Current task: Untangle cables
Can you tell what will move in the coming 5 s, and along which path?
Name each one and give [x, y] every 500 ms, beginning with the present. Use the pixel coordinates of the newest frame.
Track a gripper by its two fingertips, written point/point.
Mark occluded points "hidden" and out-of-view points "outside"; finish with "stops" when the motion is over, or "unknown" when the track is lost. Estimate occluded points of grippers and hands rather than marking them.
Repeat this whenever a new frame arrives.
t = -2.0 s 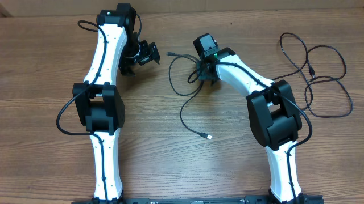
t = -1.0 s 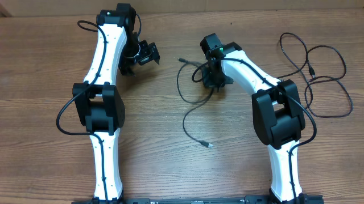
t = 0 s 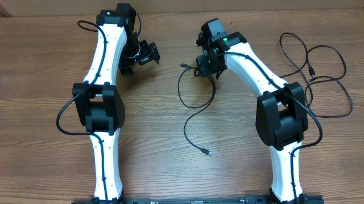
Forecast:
short black USB cable: [195, 103] [195, 103] [194, 105] [212, 63] [248, 38] [291, 42] [294, 55] stops
robot's right gripper: [200, 71]/[211, 68] [207, 77]/[209, 76] [210, 80]/[210, 80] [216, 27]/[216, 27] outside [338, 30]/[338, 30] [319, 37]/[342, 51] [317, 38]/[343, 54] stops

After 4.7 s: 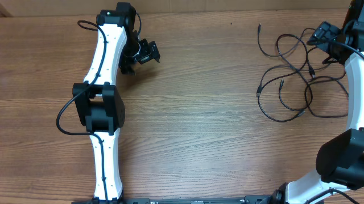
robot's left gripper: [136, 73]/[159, 61] [137, 71]/[160, 60] [113, 39]/[144, 26] [91, 63]/[126, 51] [107, 100]/[135, 90] [104, 106]/[128, 96] [103, 112]/[127, 107] [102, 123]/[127, 117] stops

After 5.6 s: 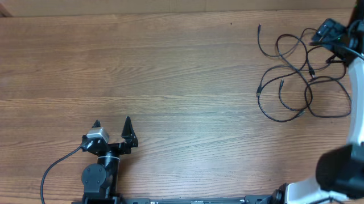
robot's right gripper: [322, 33]/[350, 50] outside [363, 54]/outside [349, 86]/outside [320, 99]/[356, 110] [309, 96]/[344, 98] [290, 106]/[321, 106] [271, 111]/[297, 115] stops

